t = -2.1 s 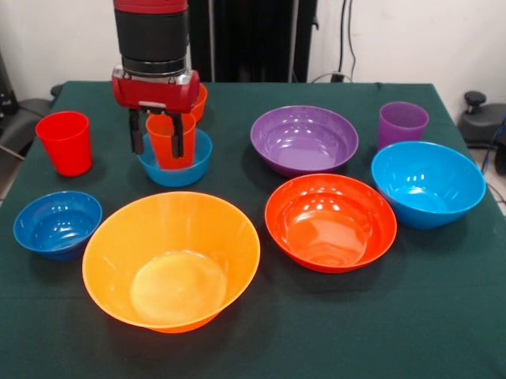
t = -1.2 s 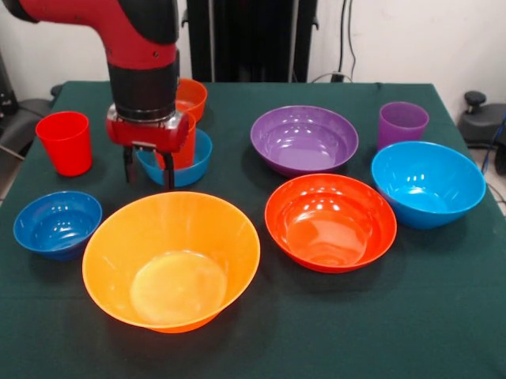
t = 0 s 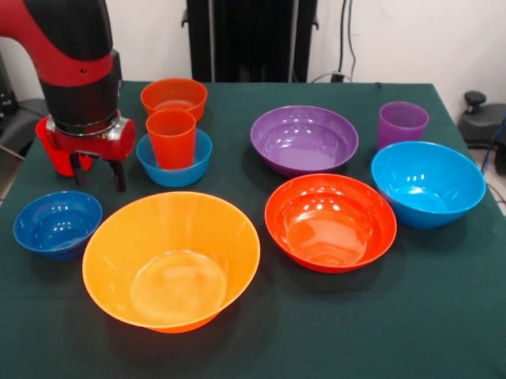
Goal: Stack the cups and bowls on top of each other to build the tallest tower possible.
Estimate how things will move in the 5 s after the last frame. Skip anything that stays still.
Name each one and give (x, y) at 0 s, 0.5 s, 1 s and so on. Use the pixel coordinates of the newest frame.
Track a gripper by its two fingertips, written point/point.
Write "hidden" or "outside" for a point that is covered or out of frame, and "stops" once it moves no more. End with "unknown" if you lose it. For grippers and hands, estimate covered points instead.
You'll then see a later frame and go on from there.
small dark blue bowl: (58, 226) (55, 231) (54, 232) (52, 233) (46, 234) stops
gripper: (124, 197)/(97, 194) (143, 214)/(115, 214) (164, 224)/(135, 226) (150, 225)/(121, 226) (141, 216)/(112, 217) (137, 214)/(107, 215) (130, 213)/(100, 214) (112, 222)/(81, 222) (110, 228)/(79, 228) (113, 230)/(83, 229) (104, 234)/(72, 234)

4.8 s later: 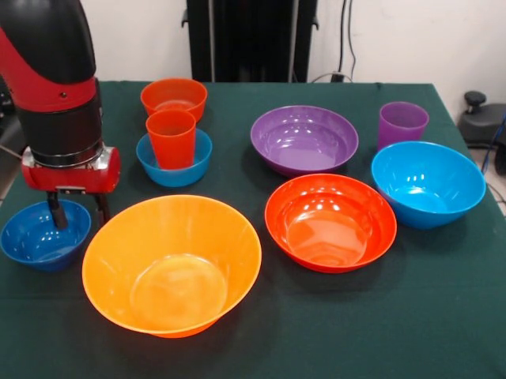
small dark blue bowl: (46, 235) (42, 235) (41, 235) (40, 235) (51, 226) (45, 225) (28, 222) (25, 216) (44, 188) (63, 140) (82, 96)
gripper: (110, 231)/(79, 231) (96, 238)/(65, 236) (94, 239)/(63, 238) (102, 237)/(72, 236) (119, 237)/(95, 237) (107, 235)/(92, 235) (74, 214)/(74, 214) (68, 208)/(68, 208) (88, 189)/(88, 189) (111, 133)/(111, 133) (133, 90)/(133, 90)

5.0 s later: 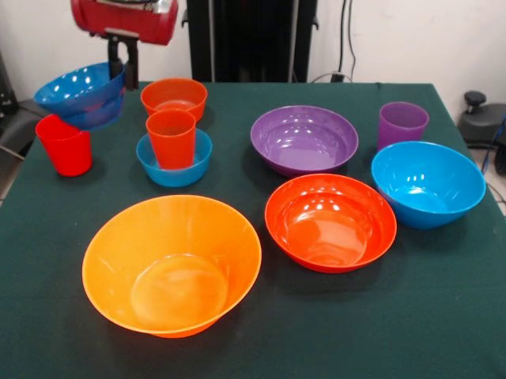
small dark blue bowl: (82, 96) (119, 72) (145, 62) (154, 66) (175, 83) (180, 92) (164, 92) (156, 95) (159, 99) (162, 104) (163, 107)
gripper: (134, 88)/(134, 88) (166, 69)/(166, 69) (188, 62)/(188, 62) (199, 68)/(199, 68) (219, 85)/(219, 85) (220, 94)/(220, 94) (202, 98)/(202, 98) (194, 102)/(194, 102) (199, 105)/(199, 105) (202, 109)/(202, 109) (202, 112)/(202, 112)

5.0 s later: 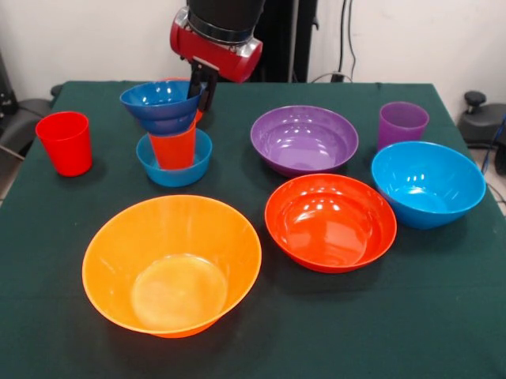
small dark blue bowl: (163, 107) (161, 107) (160, 104) (161, 104) (165, 104) (170, 105) (178, 105) (182, 105) (177, 104) stops
gripper: (202, 111)/(202, 111) (202, 112)/(202, 112) (200, 110)/(200, 110) (200, 109)/(200, 109) (204, 109)/(204, 109) (208, 108)/(208, 108) (216, 112)/(216, 112) (220, 114)/(220, 114) (213, 113)/(213, 113) (211, 111)/(211, 111) (212, 109)/(212, 109)

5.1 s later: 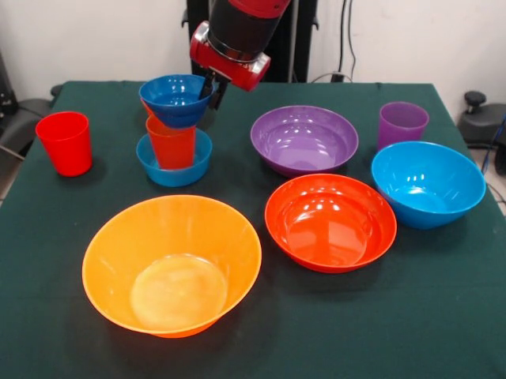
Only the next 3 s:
small dark blue bowl: (177, 100) (176, 103) (175, 105) (171, 107) stops
gripper: (212, 109)/(212, 109) (212, 113)/(212, 113) (211, 114)/(211, 114) (206, 115)/(206, 115) (209, 118)/(199, 113) (206, 122)/(183, 110) (213, 118)/(190, 106)

